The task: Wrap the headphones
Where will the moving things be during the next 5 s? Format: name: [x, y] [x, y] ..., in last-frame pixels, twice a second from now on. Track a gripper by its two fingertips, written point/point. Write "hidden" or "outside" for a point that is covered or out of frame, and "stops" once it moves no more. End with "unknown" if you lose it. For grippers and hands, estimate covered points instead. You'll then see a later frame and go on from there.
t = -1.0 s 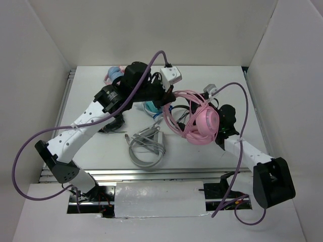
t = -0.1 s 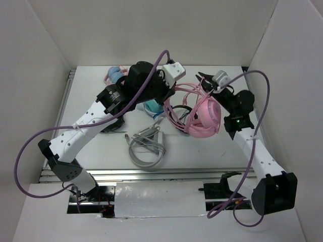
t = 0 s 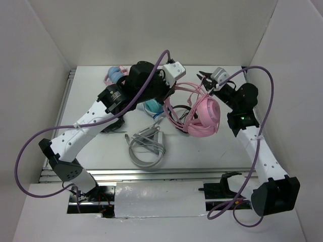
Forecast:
pink headphones with cable: [193, 110] [190, 110] [187, 108] [184, 104] [180, 100] [171, 88] [166, 81] [169, 77] [162, 72] [158, 71] [158, 73]
robot's left gripper: [173, 91]/[174, 92] [169, 98]/[169, 99] [158, 85]/[159, 85] [152, 80]/[153, 80] [145, 88]/[146, 88] [142, 85]/[143, 85] [136, 82]/[137, 81] [144, 78]/[144, 78] [140, 73]/[141, 72] [138, 76]/[138, 76] [139, 80]/[141, 79]
robot's right gripper: [198, 73]/[200, 71] [199, 97]/[200, 95] [197, 92]/[198, 90] [183, 80]/[185, 78] [170, 84]/[175, 82] [156, 87]/[175, 82] [172, 92]/[193, 89] [202, 99]/[221, 100] [204, 101]/[221, 104] [203, 99]/[219, 104] [202, 100]/[219, 105]

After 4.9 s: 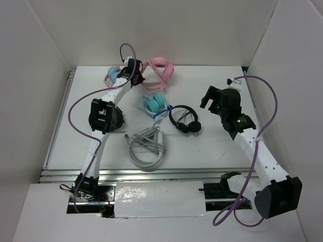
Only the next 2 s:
robot's left gripper: [140, 80]/[141, 80] [138, 78]/[145, 74] [136, 71]/[149, 65] [110, 71]/[127, 64] [89, 126]/[104, 115]
robot's right gripper: [203, 99]/[220, 104] [202, 99]/[219, 104] [201, 99]/[218, 104] [208, 100]/[224, 108] [218, 114]/[232, 126]

